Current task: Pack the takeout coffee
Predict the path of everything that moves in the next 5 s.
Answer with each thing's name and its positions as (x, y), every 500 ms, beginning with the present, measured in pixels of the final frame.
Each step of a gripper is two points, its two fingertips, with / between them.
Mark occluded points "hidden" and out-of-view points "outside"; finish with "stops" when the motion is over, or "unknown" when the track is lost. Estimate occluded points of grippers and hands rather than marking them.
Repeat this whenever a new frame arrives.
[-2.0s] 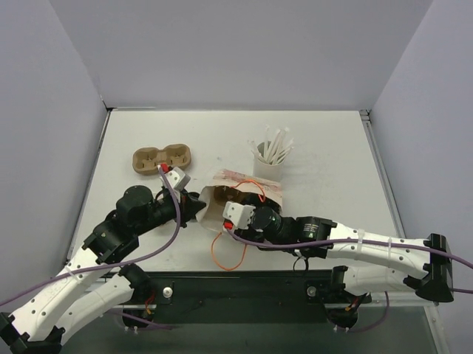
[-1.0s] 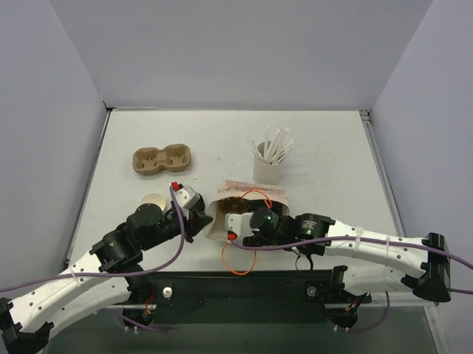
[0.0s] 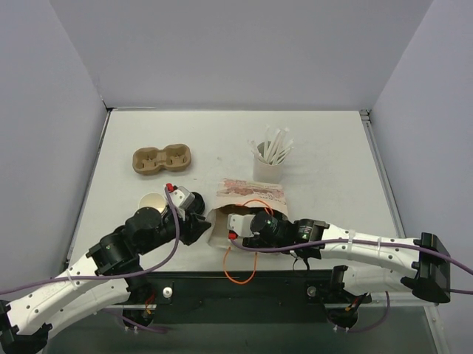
robot's left gripper: (205, 219)/(211, 224) (209, 219)/(209, 219) (211, 219)/(211, 220) (212, 219)/(212, 220) (212, 220)/(212, 220) (212, 220)/(212, 221) (212, 220)/(213, 220) (213, 220)/(213, 220) (213, 219)/(214, 219) (214, 217)/(214, 218) (215, 214)/(215, 215)
robot's right gripper: (261, 228)/(264, 209) (261, 224)/(266, 206) (259, 215)/(264, 196) (260, 215)/(265, 196) (259, 214)/(264, 196) (259, 213)/(264, 195) (260, 215)/(266, 194) (263, 216)/(269, 195) (261, 211)/(267, 194) (261, 210)/(268, 191) (261, 213)/(269, 189)

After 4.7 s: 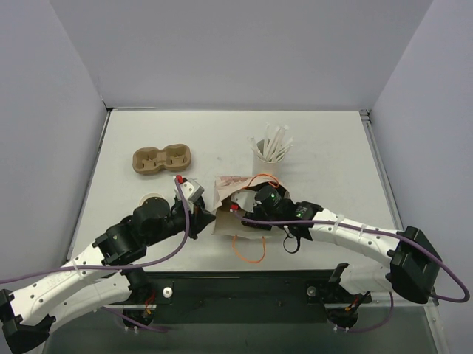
paper bag with orange handles: (249, 206) (250, 205) (249, 205) (249, 205) (249, 204) (249, 202) (248, 199) (248, 198) (248, 200) (247, 199) (243, 197)
brown cardboard cup carrier: (248, 195) (248, 195) (249, 196) (249, 197) (250, 198) (250, 199) (250, 201) (248, 205) (246, 207) (244, 207) (241, 204)
robot's left gripper: (214, 216)/(214, 216) (215, 213)/(215, 213) (216, 211)/(216, 211) (216, 209)/(216, 209) (216, 205)/(217, 205) (216, 206)/(216, 206) (216, 206)/(216, 206) (214, 206)/(214, 206) (213, 205)/(213, 205) (214, 206)/(214, 206) (213, 202)/(215, 203)
robot's right gripper: (260, 213)/(268, 190) (262, 212)/(271, 189) (264, 215)/(273, 193) (263, 216)/(274, 195) (263, 215)/(275, 194) (262, 211)/(274, 193) (261, 208)/(274, 190) (260, 206)/(272, 191) (256, 213)/(266, 200) (256, 208)/(265, 197) (256, 198)/(266, 188)

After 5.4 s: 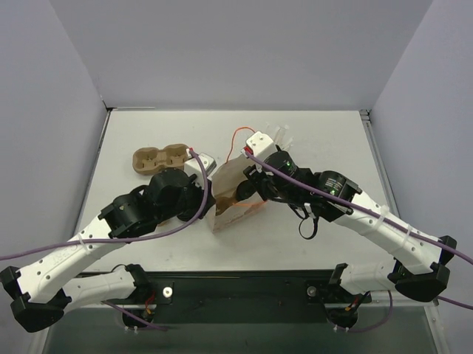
white wrapped straw: (277, 148) hidden hidden (277, 148) (277, 148) (277, 148) (277, 148) (277, 148) (277, 148) (278, 145) (285, 135)
robot's left gripper: (210, 198)/(215, 201) (208, 191)/(218, 197) (202, 183)/(219, 192) (192, 173)/(213, 185) (162, 140)/(188, 143) (151, 135)/(170, 130) (162, 150)/(180, 146) (165, 156)/(184, 152) (165, 158)/(184, 154) (166, 158)/(184, 154) (169, 159)/(187, 155)
robot's right gripper: (259, 180)/(269, 171) (261, 175)/(273, 167) (261, 174)/(275, 168) (266, 173)/(281, 167) (266, 184)/(296, 176) (291, 194)/(321, 190) (298, 129)/(315, 133) (288, 125)/(297, 128) (285, 127)/(286, 127) (288, 122)/(288, 122) (298, 113)/(298, 113)

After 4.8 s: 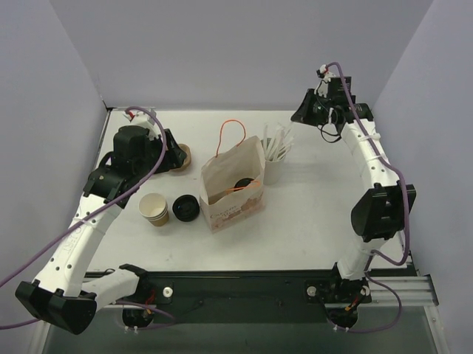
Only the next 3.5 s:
white wrapped straw: (280, 143) (293, 123) (266, 139) (229, 172) (219, 185) stops
robot's left gripper: (167, 159)/(185, 154) (168, 160)/(186, 158) (165, 163)/(185, 163) (162, 162)/(183, 164) (161, 162)/(183, 165) (164, 167)/(189, 172) (163, 183)/(186, 188) (160, 183)/(184, 188)
robot's right gripper: (292, 118)/(292, 118) (312, 98)/(312, 98) (286, 113)/(286, 113) (226, 147)/(226, 147) (216, 160)/(225, 155) (258, 166)/(288, 163) (281, 181)/(309, 186) (281, 182)/(309, 186)

